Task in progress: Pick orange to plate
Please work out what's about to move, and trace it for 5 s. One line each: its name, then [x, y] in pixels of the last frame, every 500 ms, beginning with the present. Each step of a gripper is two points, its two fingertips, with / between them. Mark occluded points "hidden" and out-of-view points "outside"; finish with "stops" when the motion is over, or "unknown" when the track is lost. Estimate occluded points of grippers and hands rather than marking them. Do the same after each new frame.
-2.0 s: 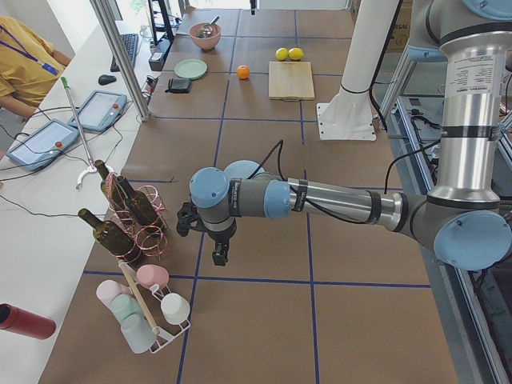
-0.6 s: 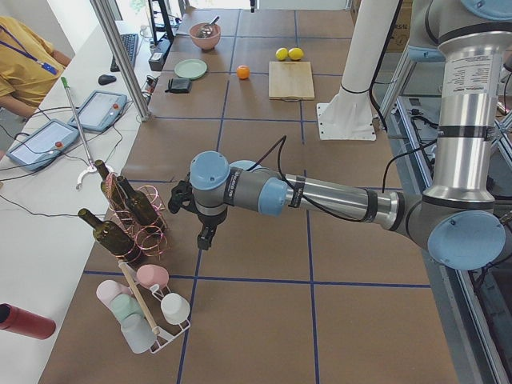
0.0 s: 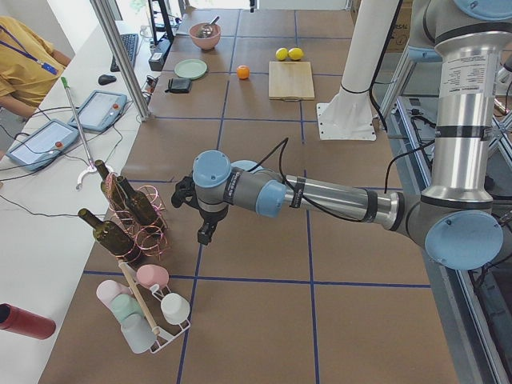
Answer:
light blue plate: [244, 178] [244, 178] [244, 178] [244, 178] [244, 178] [244, 178] [244, 178] [242, 168] [240, 154] [240, 121] [242, 115]
robot's left gripper: [208, 240]/[221, 215] [218, 227]/[227, 203] [232, 208]/[236, 186] [233, 202]/[236, 183] [236, 201]/[239, 184] [238, 198]/[239, 189] [238, 198]/[240, 191] [239, 196]/[240, 193] [237, 170]/[237, 170] [236, 133]/[236, 132] [241, 127]/[241, 127]

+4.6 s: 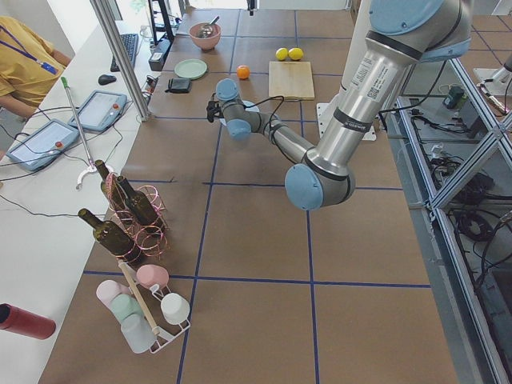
robot's left gripper: [237, 130]/[238, 129] [242, 128]/[242, 128] [245, 130]/[245, 130] [244, 129]/[244, 128] [241, 130]/[243, 118] stops
robot's right gripper: [253, 14]/[250, 10] [253, 15]/[250, 10] [253, 14]/[250, 10] [253, 15]/[250, 10] [251, 19]/[248, 15] [245, 35]/[244, 30] [245, 56]/[245, 50] [248, 67]/[247, 58] [248, 71]/[247, 62] [246, 74]/[246, 65] [246, 76]/[245, 66]

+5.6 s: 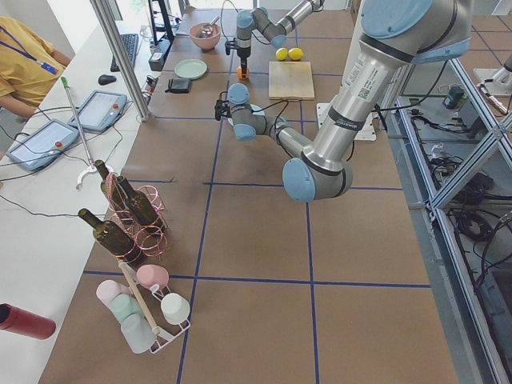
orange: [243, 72] [241, 71] hidden hidden hidden hidden hidden hidden hidden hidden [244, 114]
robot's left gripper: [239, 134]/[241, 117] [237, 125]/[239, 107] [236, 124]/[239, 105] [232, 137]/[235, 117] [232, 141]/[234, 121] [232, 142]/[234, 122] [232, 142]/[234, 121] [232, 141]/[234, 121] [232, 142]/[234, 122] [232, 163]/[237, 144] [220, 203]/[231, 183]
robot's right gripper: [245, 77]/[244, 68] [243, 76]/[243, 68] [244, 85]/[245, 79] [249, 106]/[251, 99] [248, 115]/[251, 107] [246, 117]/[248, 109] [245, 117]/[247, 110] [244, 118]/[247, 108] [243, 104]/[245, 95] [243, 63]/[244, 56] [240, 33]/[239, 25]

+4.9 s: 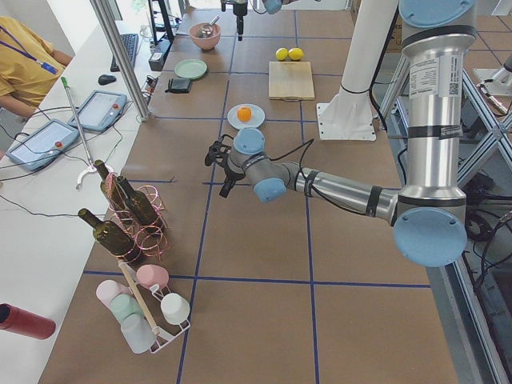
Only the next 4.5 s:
robot's left gripper: [224, 193]/[234, 174] [205, 239]/[220, 217] [204, 266]/[217, 239] [218, 264]/[227, 236] [224, 262]/[233, 234] [229, 266]/[238, 237] [229, 273]/[237, 244] stops
robot's right gripper: [241, 40]/[240, 33] [241, 11]/[238, 4] [246, 6]/outside [248, 6]/[245, 0] stops

